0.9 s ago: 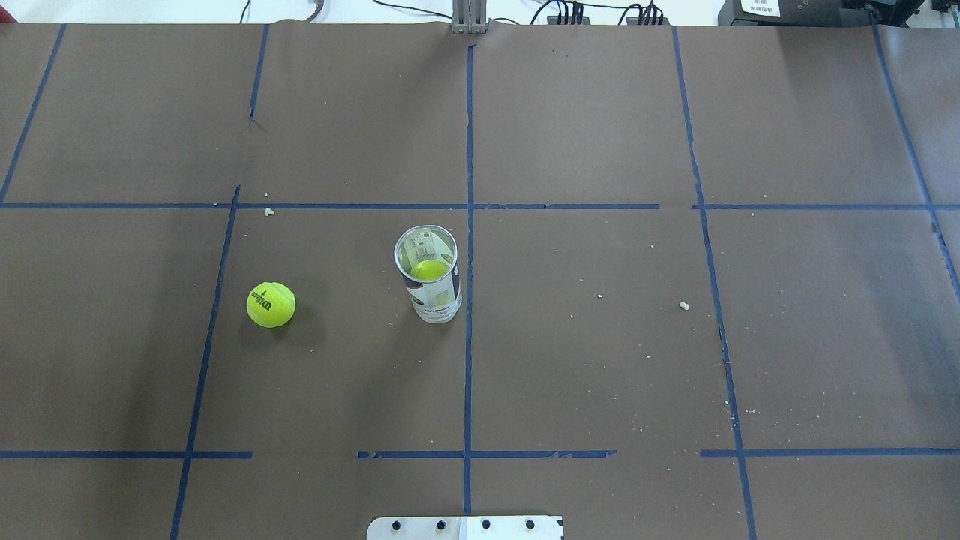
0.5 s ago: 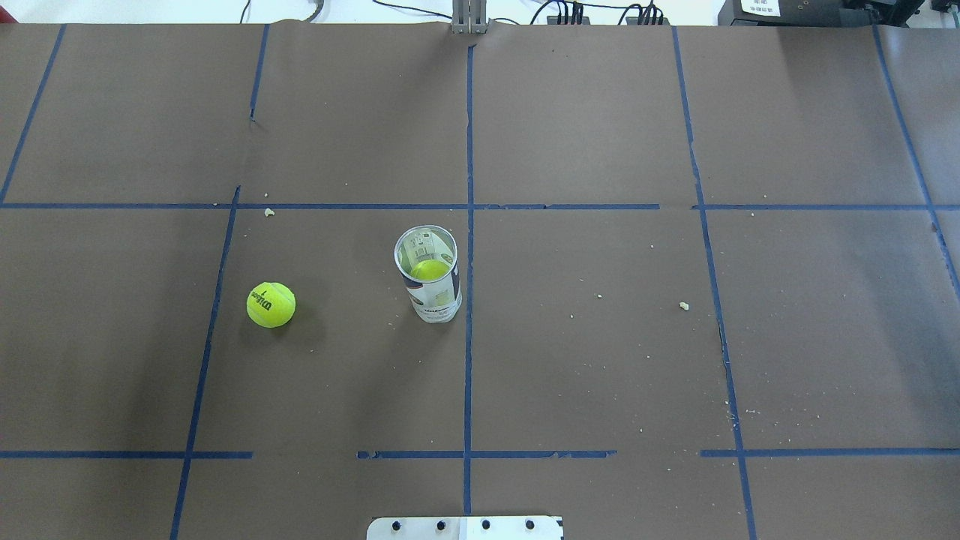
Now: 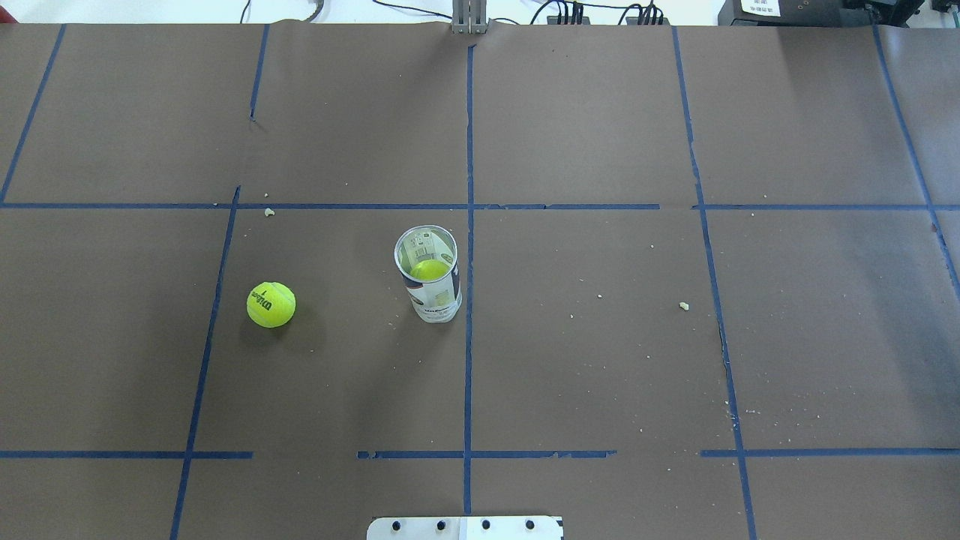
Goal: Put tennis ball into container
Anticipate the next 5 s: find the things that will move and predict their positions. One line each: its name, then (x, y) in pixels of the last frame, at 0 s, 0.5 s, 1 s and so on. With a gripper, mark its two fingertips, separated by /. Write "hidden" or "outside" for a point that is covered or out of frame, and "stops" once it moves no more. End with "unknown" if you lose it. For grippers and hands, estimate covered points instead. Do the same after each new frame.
yellow tennis ball: (271, 305) (271, 305) (271, 305) (271, 305) (271, 305) (271, 305) (271, 305) (271, 305) (271, 305) (251, 259) (220, 197)
robot's left gripper: outside outside/(22, 134) (43, 142)/(102, 161) (152, 199)/(214, 208) (205, 258)/(265, 259) (229, 289)/(288, 286) (240, 299)/(296, 297) (246, 304)/(302, 302) (250, 305)/(297, 304) (243, 273)/(284, 272) (184, 191)/(238, 189)

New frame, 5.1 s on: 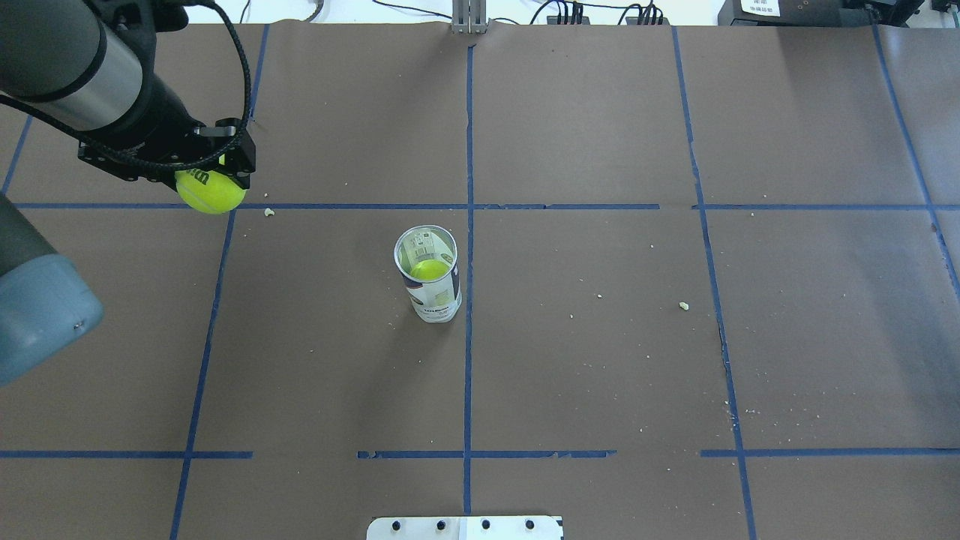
yellow tennis ball: (211, 181) (341, 204) (419, 228) (426, 239) (419, 243) (426, 259) stops
robot's left gripper: (188, 186)/(244, 183) (311, 210)/(368, 198) (395, 236)/(449, 225) (400, 245)/(450, 235) (393, 246)/(443, 236) (381, 246)/(453, 231) (348, 237)/(423, 228) (205, 124)/(269, 140) outside/(18, 105) outside outside

